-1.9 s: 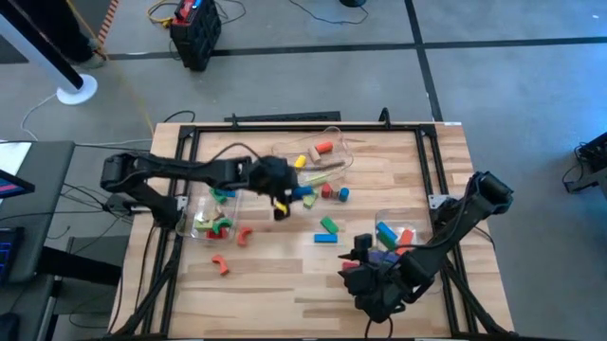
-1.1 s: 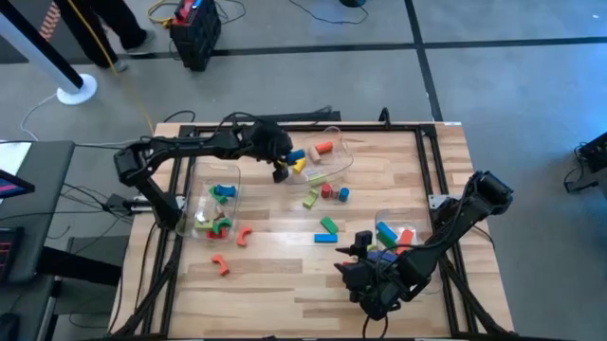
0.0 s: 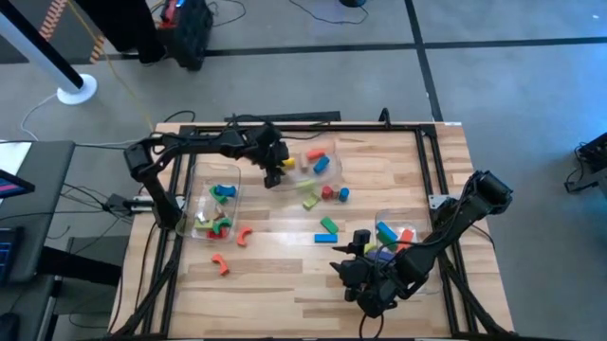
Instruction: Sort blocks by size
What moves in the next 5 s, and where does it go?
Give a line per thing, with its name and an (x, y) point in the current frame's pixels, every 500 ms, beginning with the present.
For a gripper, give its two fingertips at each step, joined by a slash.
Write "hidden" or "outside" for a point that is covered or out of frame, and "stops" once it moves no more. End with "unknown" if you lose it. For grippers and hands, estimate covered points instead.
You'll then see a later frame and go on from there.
blue cylinder: (321, 164) (320, 181) (314, 176) (317, 179) (317, 179) (315, 177) (316, 179) stops
orange cylinder: (316, 153) (305, 169) (306, 168) (305, 165) stops
yellow cylinder: (286, 164) (274, 182) (275, 190) stops
plain wooden cylinder: (303, 161) (284, 176) (273, 176) stops
light green cylinder: (306, 185) (292, 195) stops
robot's left gripper: (284, 169)/(285, 176) (281, 162)/(282, 170) (264, 178)/(263, 188) (246, 216)/(244, 225) (249, 243)/(245, 253) (271, 248)/(268, 258) (295, 242)/(293, 251) (304, 244)/(302, 253) (303, 247)/(301, 256) (300, 254)/(298, 263) (300, 254)/(298, 264)
robot's right gripper: (330, 263)/(333, 247) (330, 263)/(333, 247) (330, 262)/(332, 246) (321, 259)/(322, 242) (318, 254)/(319, 237) (333, 258)/(334, 242) (346, 265)/(347, 248) (352, 270)/(354, 254) (352, 285)/(353, 269) stops

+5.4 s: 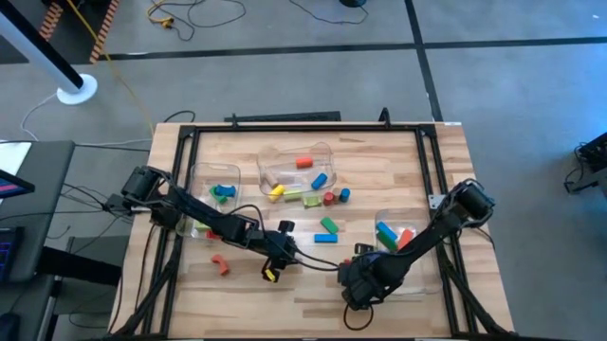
robot's left gripper: (300, 254)/(297, 264) (301, 254)/(298, 264) (306, 251)/(303, 261) (306, 242)/(300, 262) (308, 238)/(304, 260) (307, 236)/(306, 253) (305, 243)/(303, 258) (304, 245)/(301, 260) (304, 242)/(302, 258) (304, 244)/(303, 255) (304, 241)/(302, 252)
robot's right gripper: (350, 282)/(352, 269) (347, 281)/(347, 272) (318, 271)/(317, 261) (304, 258)/(304, 248) (292, 251)/(293, 240) (287, 246)/(290, 234) (293, 253)/(295, 241) (291, 252)/(293, 240) (290, 252)/(291, 239) (290, 253)/(291, 240) (291, 253)/(293, 234)

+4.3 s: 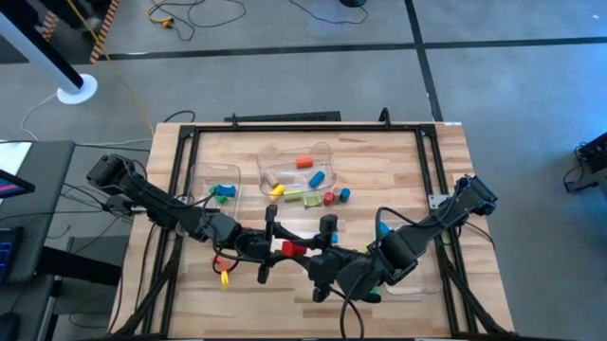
red arch block: (294, 248) (291, 247) (280, 237) (245, 203) hidden hidden (222, 199) (224, 197) stops
robot's left gripper: (304, 244)/(302, 255) (304, 244)/(303, 255) (295, 233)/(294, 243) (239, 187)/(241, 196) (208, 190)/(212, 197) (208, 198)/(212, 206) (208, 199)/(212, 207) (212, 195)/(218, 209) (234, 205)/(234, 222) (233, 231)/(229, 248) (231, 243)/(227, 259)
robot's right gripper: (290, 252)/(291, 240) (290, 253)/(292, 239) (299, 249)/(303, 229) (333, 239)/(338, 221) (337, 237)/(342, 221) stops

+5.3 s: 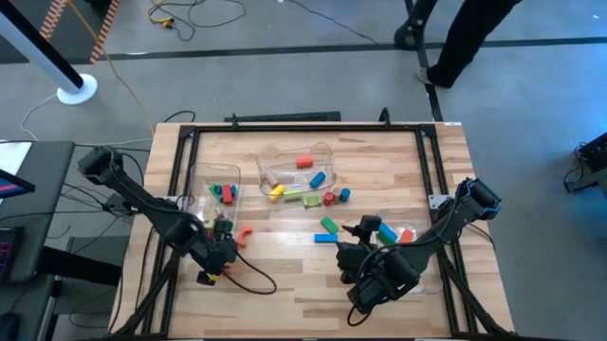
blue rectangular block: (325, 238) (325, 238) (325, 238) (325, 238) (325, 238) (323, 241) (320, 245) (318, 248) (311, 252) (310, 256) (309, 258)
robot's left gripper: (234, 251)/(229, 267) (268, 256)/(263, 272) (298, 239)/(296, 254) (311, 230)/(311, 245) (319, 233)/(319, 246) (319, 236)/(319, 243) (319, 237)/(318, 243) (313, 245)/(311, 252) (306, 248)/(302, 254) (306, 253)/(302, 258) (304, 255)/(300, 260)
robot's right gripper: (337, 241)/(343, 224) (339, 244)/(344, 227) (347, 256)/(353, 238) (353, 257)/(359, 240) (354, 261)/(360, 244) (354, 262)/(360, 245) (354, 262)/(360, 245) (342, 269)/(346, 252) (325, 266)/(326, 250) (318, 264)/(317, 249) (313, 257)/(313, 250)

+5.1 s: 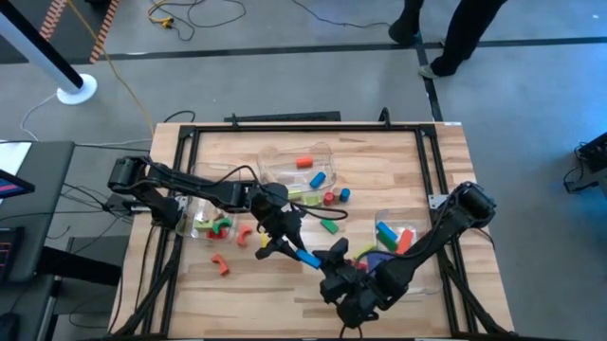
blue rectangular block: (308, 259) (309, 255) (310, 254) (310, 252) (311, 255) (336, 250) (370, 254) hidden hidden hidden hidden
robot's left gripper: (304, 255)/(300, 260) (306, 250)/(302, 256) (306, 249)/(302, 254) (306, 249)/(302, 255) (307, 247)/(300, 257) (303, 233)/(296, 246) (293, 240)/(286, 253) (287, 250)/(280, 263) (288, 253)/(281, 266) (289, 262)/(280, 275) (290, 266)/(281, 280)
robot's right gripper: (313, 257)/(313, 250) (311, 260)/(311, 252) (310, 259)/(311, 253) (311, 259)/(311, 253) (313, 263)/(313, 257) (334, 258)/(335, 252) (373, 254)/(375, 248) (385, 263)/(387, 256) (399, 275)/(401, 269) stops

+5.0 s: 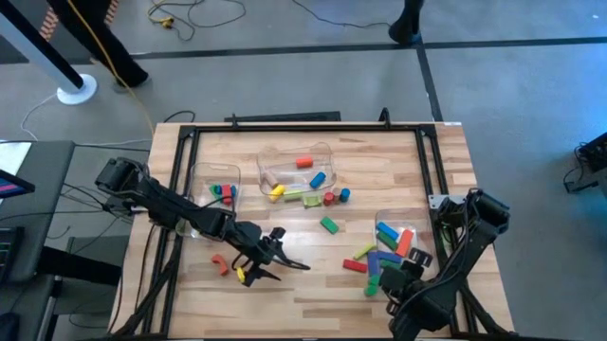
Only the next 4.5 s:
robot's right gripper: (397, 277)/(403, 265) (380, 266)/(384, 254) (354, 293)/(353, 279) (366, 306)/(360, 289) (375, 302)/(368, 285) (378, 295)/(372, 280) (379, 295)/(373, 281) (381, 291)/(377, 278) (376, 296)/(371, 281) (373, 300)/(368, 285)

